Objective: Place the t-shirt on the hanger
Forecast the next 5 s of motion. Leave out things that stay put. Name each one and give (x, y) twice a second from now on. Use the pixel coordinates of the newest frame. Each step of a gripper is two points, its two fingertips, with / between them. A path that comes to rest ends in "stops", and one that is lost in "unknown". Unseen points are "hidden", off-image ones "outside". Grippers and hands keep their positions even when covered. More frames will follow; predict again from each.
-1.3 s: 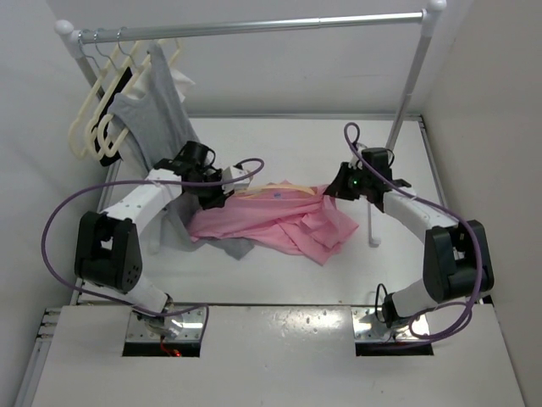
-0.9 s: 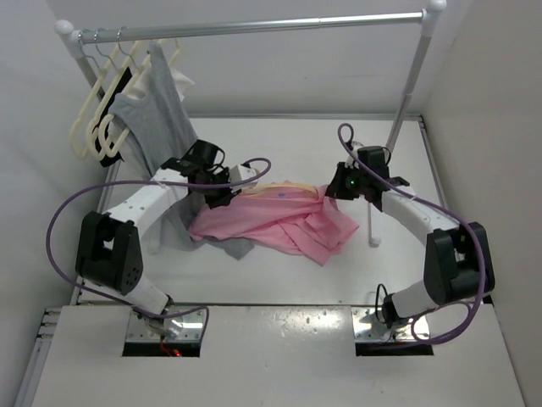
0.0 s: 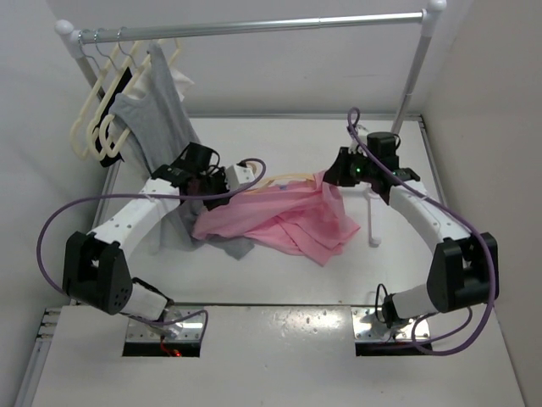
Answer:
pink t-shirt: (283, 216) (281, 220) (282, 221) (278, 224) (285, 219) (310, 195) (345, 148) (360, 114) (359, 107) (360, 119) (364, 132)
light orange hanger: (274, 182) (276, 192) (276, 197) (278, 197) (293, 184) (320, 146) (366, 88) (392, 47) (390, 41) (389, 54) (389, 61)
robot's left gripper: (229, 201)/(230, 204) (241, 205)/(242, 208) (245, 207)/(246, 210) (248, 196)/(249, 199) (251, 187)/(252, 192) (246, 156)/(254, 183) (242, 148)/(254, 176) (244, 167)/(255, 194) (243, 170)/(253, 197) (242, 172)/(252, 199) (243, 176)/(253, 203)
robot's right gripper: (320, 177)/(321, 177) (310, 190)/(328, 185) (294, 195)/(306, 182) (289, 211)/(290, 210) (302, 204)/(304, 202) (331, 176)/(334, 175) (378, 107)/(383, 105) (395, 77)/(401, 76) (385, 69)/(390, 68) (377, 99)/(417, 95) (418, 133)/(466, 138)

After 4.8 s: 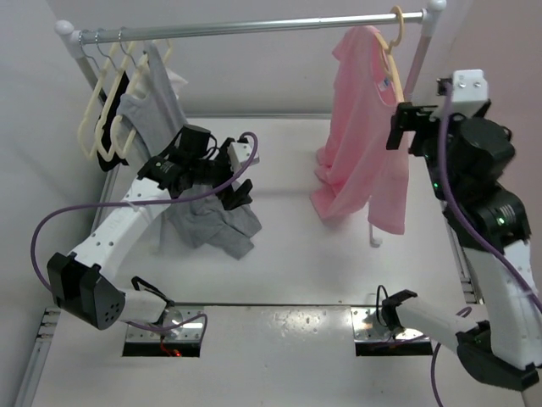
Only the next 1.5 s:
robot's left gripper: (243, 173)/(253, 201) (232, 200)/(245, 225) (209, 230)/(227, 250) (208, 226)/(227, 246)
robot's right gripper: (396, 115)/(444, 113) (422, 182)/(459, 201) (403, 224)/(427, 250) (402, 229)/(420, 259)

